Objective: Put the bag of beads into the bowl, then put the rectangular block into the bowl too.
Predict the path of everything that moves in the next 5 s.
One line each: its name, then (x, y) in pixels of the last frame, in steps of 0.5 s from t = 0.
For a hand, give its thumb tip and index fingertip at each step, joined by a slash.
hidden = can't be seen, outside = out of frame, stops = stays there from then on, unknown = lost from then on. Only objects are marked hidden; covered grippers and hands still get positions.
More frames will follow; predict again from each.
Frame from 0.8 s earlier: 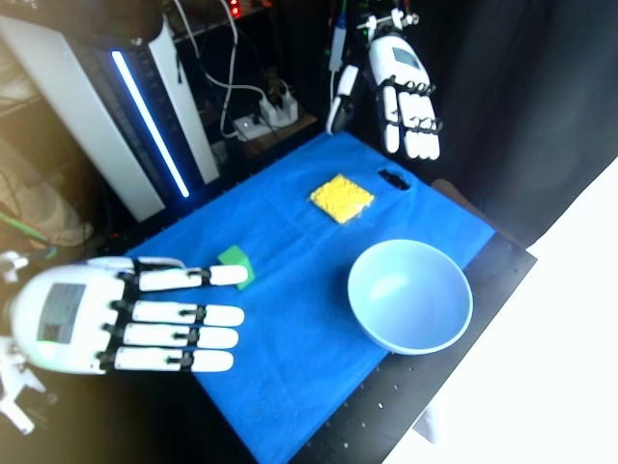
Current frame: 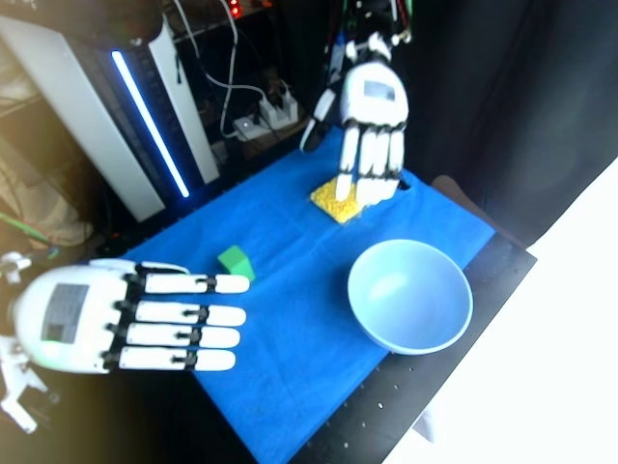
bag of yellow beads: (342, 198) (342, 198) (341, 190) (375, 199) (400, 226) (399, 295) (399, 307) stops
left robot hand: (187, 273)/(247, 284) (188, 273)/(248, 281) (187, 267)/(246, 285) (193, 266)/(253, 286) (196, 268)/(257, 290) (200, 250)/(260, 263) (201, 242)/(260, 239) (214, 243)/(272, 226) (229, 255)/(286, 242) (234, 264)/(268, 265) (244, 254)/(273, 256)
right robot hand: (305, 148)/(341, 198) (322, 170)/(350, 225) (336, 177)/(351, 206) (374, 183)/(395, 210) (401, 209)/(431, 235) (382, 205)/(439, 250) (356, 162)/(406, 200) (340, 132)/(392, 159) (338, 133)/(393, 158) (338, 138)/(389, 165) (336, 139)/(386, 168)

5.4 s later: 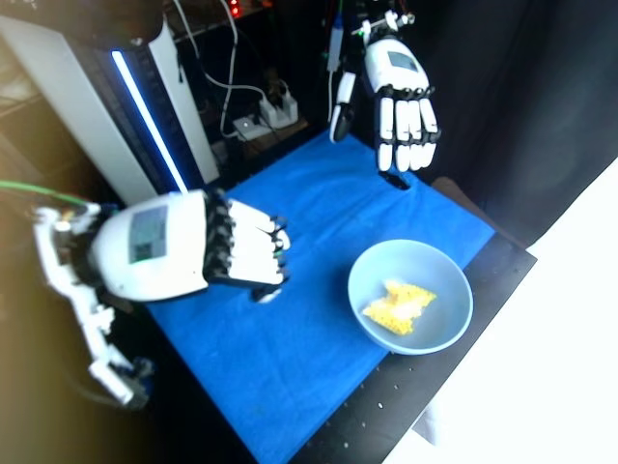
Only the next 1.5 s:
left robot hand: (254, 243)/(283, 243) (346, 254)/(373, 250) (406, 262)/(432, 256) (414, 259)/(458, 251)

